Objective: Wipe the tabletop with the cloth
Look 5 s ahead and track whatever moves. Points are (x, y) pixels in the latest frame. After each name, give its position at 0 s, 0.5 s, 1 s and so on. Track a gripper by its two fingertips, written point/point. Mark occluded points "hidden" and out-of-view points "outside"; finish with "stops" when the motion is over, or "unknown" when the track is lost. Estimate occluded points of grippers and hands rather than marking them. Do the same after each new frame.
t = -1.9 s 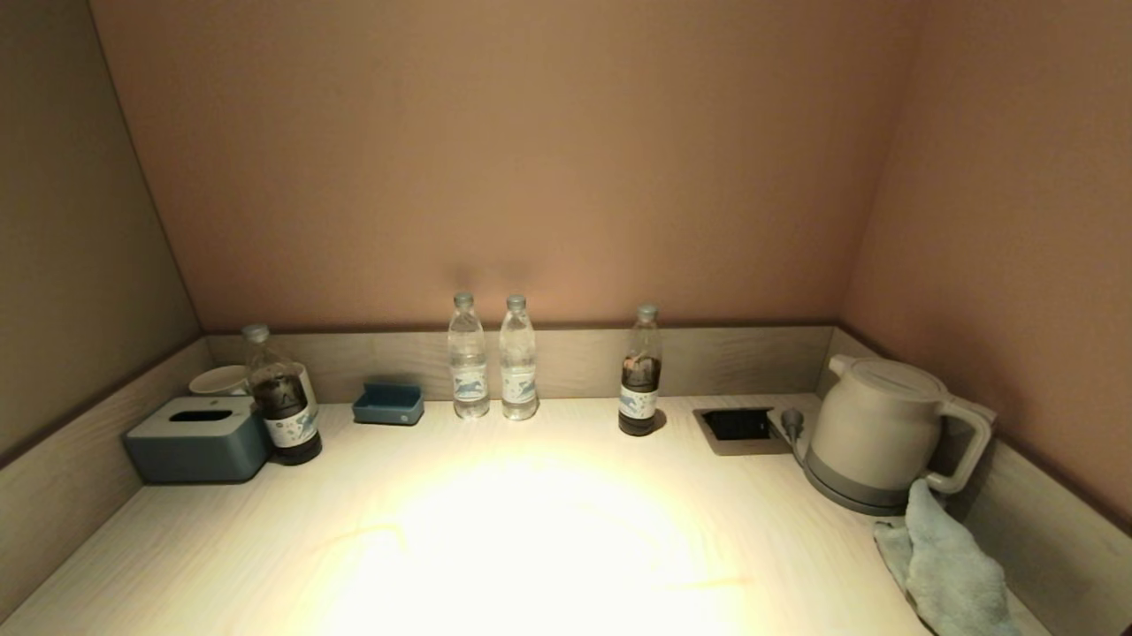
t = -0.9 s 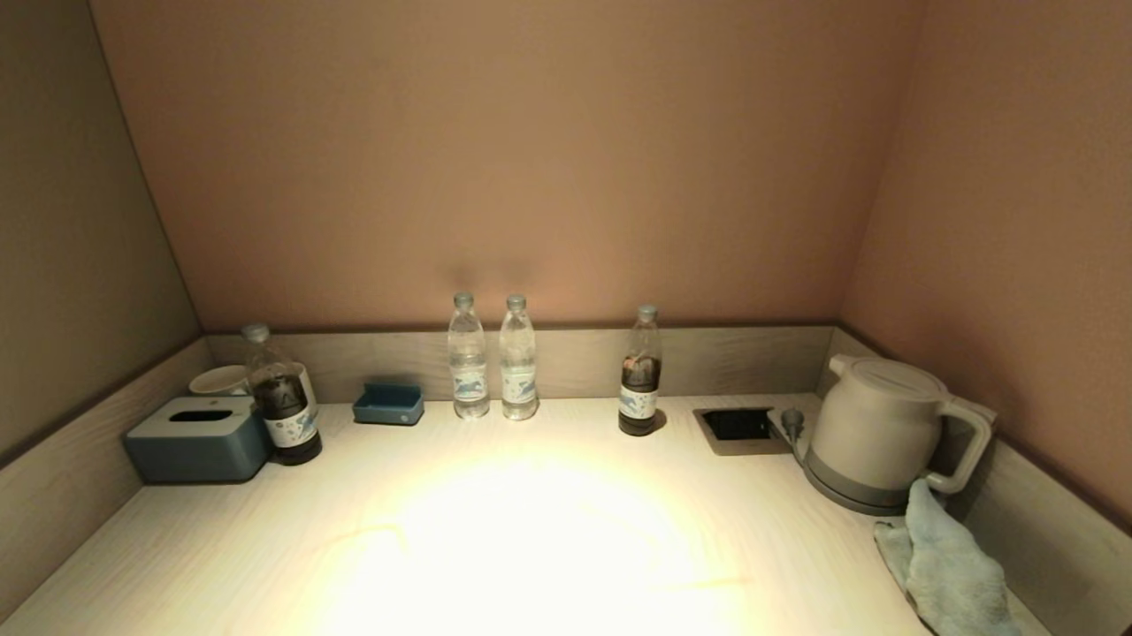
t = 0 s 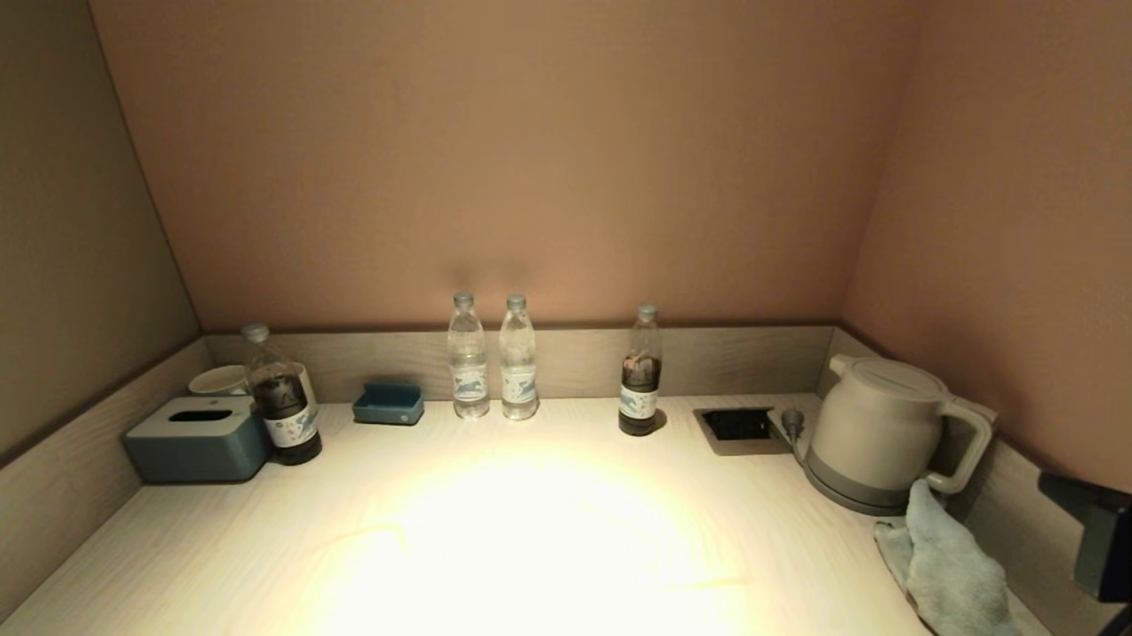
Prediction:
light blue cloth: (945, 569) (945, 569) (945, 569) (945, 569) (945, 569) (945, 570) (944, 572) (912, 571) (880, 569) (840, 556) (796, 539)
robot's right gripper: (1029, 462)/(1030, 462) (946, 469)/(946, 469) (918, 492)/(919, 492) (897, 492)/(946, 500) (891, 508)/(969, 524) (889, 523)/(949, 536) (909, 534)/(917, 536) (865, 527)/(873, 528) (829, 520)/(836, 520) (790, 473)/(797, 473) (761, 466)/(768, 465)

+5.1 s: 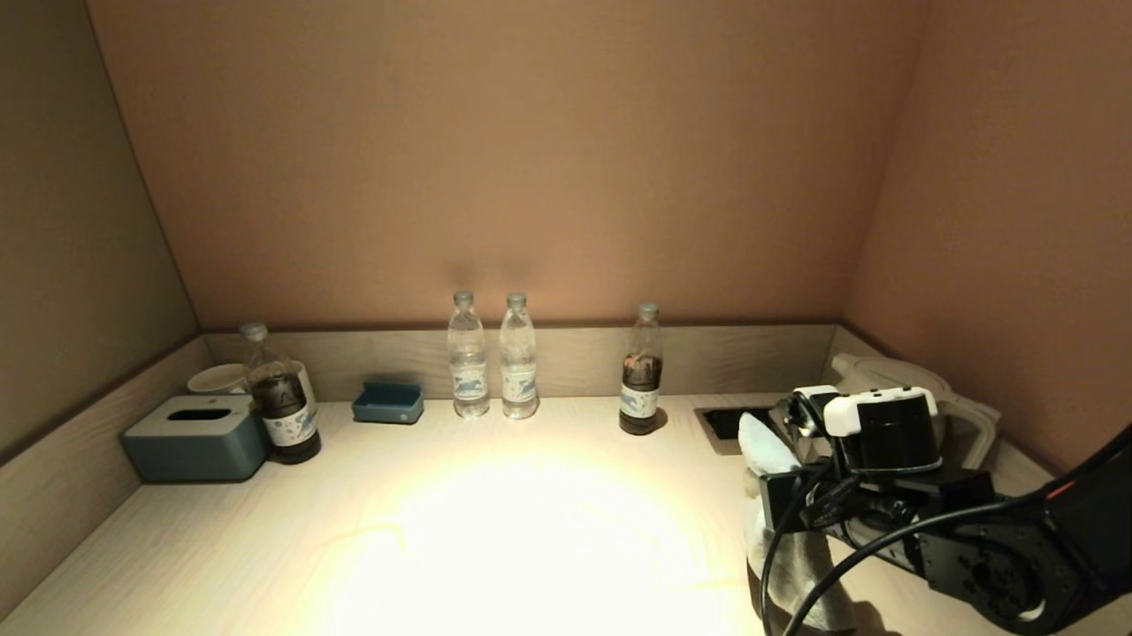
light blue cloth: (791, 537) (785, 550) (775, 564) (760, 568) (738, 572) (695, 575) (656, 568) (638, 550) (620, 532) (622, 510) (634, 490)
robot's right gripper: (761, 469)/(768, 468) (759, 491)/(766, 489) (747, 509)/(754, 508) (725, 526)/(731, 525) (700, 535)/(706, 533) (654, 533)/(660, 531) (597, 526)/(603, 523) (559, 513)/(565, 510) (570, 497)/(576, 495) (601, 469)/(606, 467) (615, 451)/(620, 449)

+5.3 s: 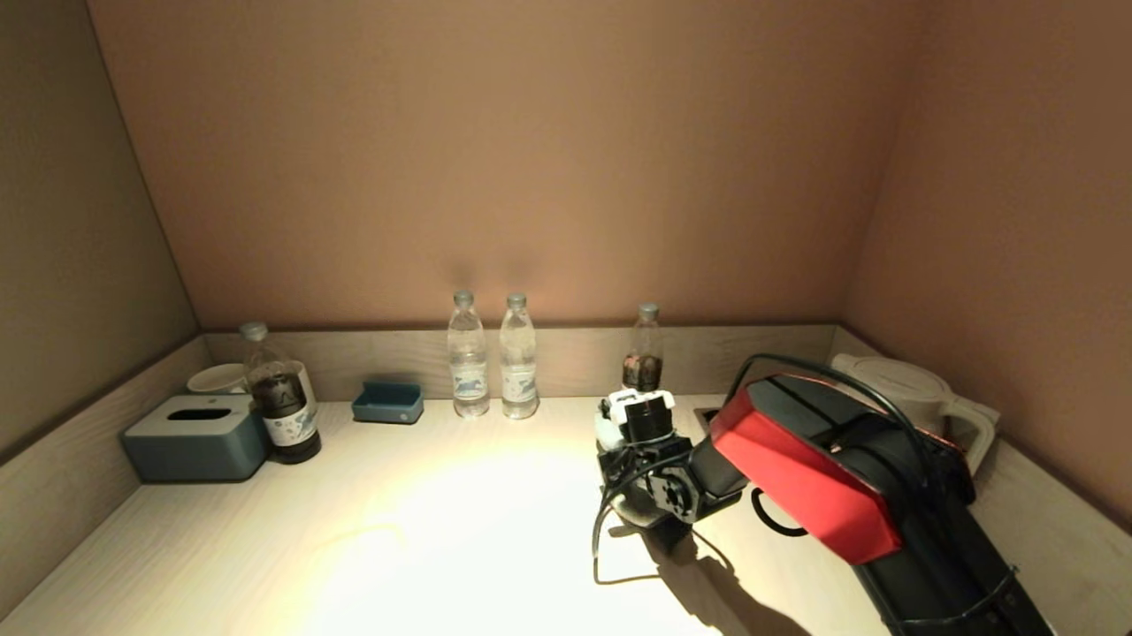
light blue cloth: (637, 482) (622, 488) (599, 519) (598, 556) (614, 561) (643, 565) (729, 561) (781, 551) (776, 534) (732, 512) (681, 489)
robot's right gripper: (612, 446)/(617, 445) (582, 461)/(587, 459) (558, 487)/(563, 484) (536, 535)/(542, 531) (524, 541)/(530, 537) (604, 523)/(609, 520) (700, 535)/(706, 533) (776, 535)/(783, 534) (751, 504)/(757, 503) (699, 484)/(705, 482) (646, 452)/(652, 450)

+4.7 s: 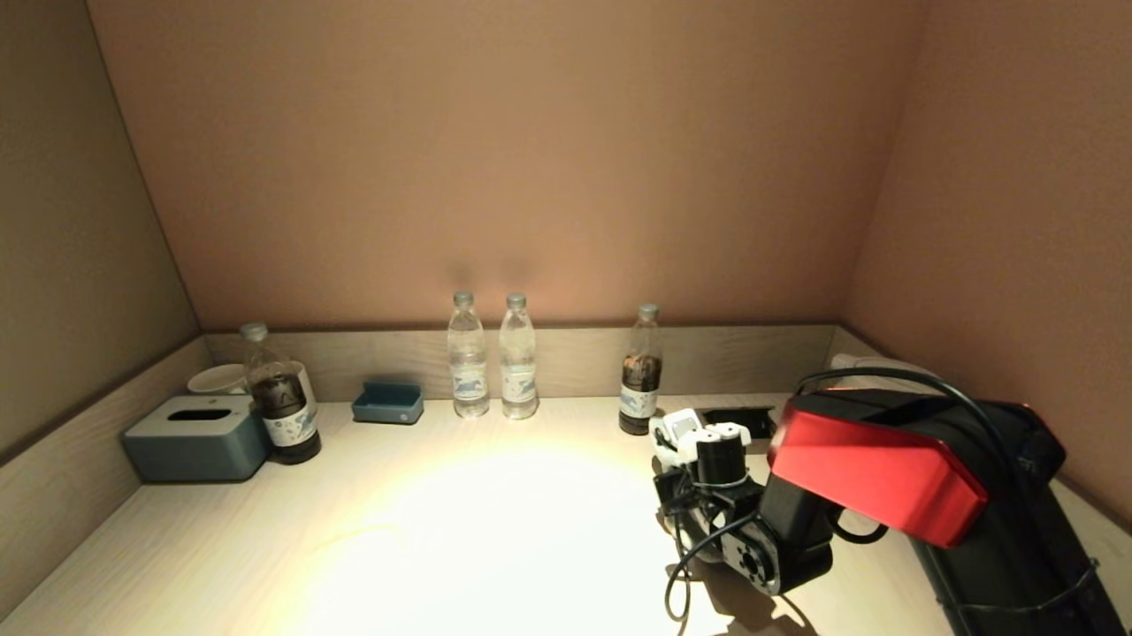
light blue cloth: (702, 495) (662, 485) (618, 483) (582, 508) (559, 552) (530, 590) (499, 599) (460, 606) (421, 614) (405, 608) (393, 601)
robot's right gripper: (667, 457)/(672, 455) (625, 438)/(630, 436) (592, 441)/(597, 439) (547, 464)/(552, 462) (538, 500)/(544, 497) (504, 539)/(510, 535) (479, 535)/(486, 531) (443, 521)/(450, 518) (388, 546)/(395, 542) (355, 571)/(362, 566) (342, 559)/(350, 554)

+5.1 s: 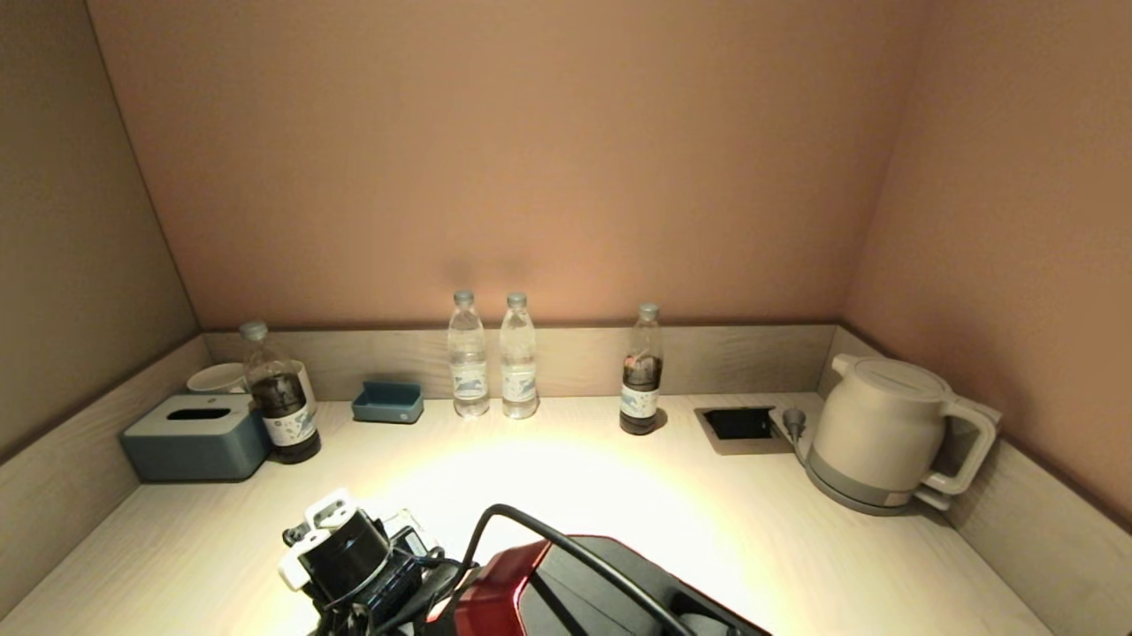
light blue cloth: (389, 599) (409, 574) (428, 548) (447, 530) (459, 537) (463, 540) stops
robot's right gripper: (346, 554)/(353, 549) (386, 523)/(393, 519) (406, 494)/(412, 490) (418, 462)/(425, 458) (419, 467)/(437, 459) (405, 497)/(463, 468) (441, 490)/(492, 463) (625, 418)/(626, 418) (896, 349)/(897, 349) outside outside

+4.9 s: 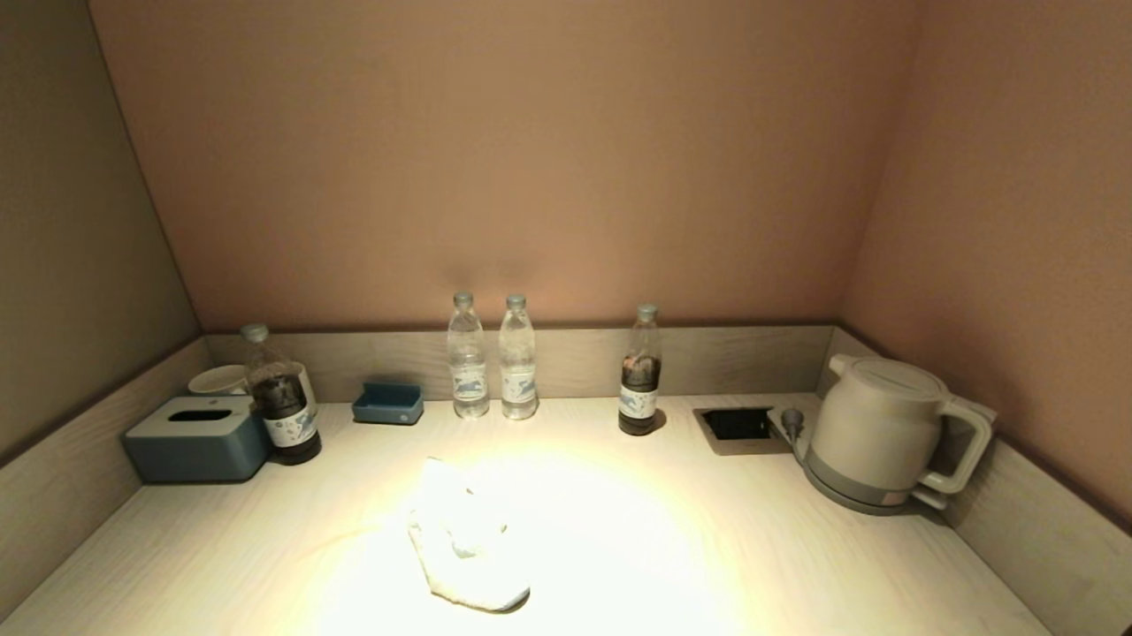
robot's left gripper: outside outside outside outside outside outside outside (215, 469)/(218, 468) (402, 452)/(404, 451) (425, 484)/(428, 482) (431, 504)/(457, 493)

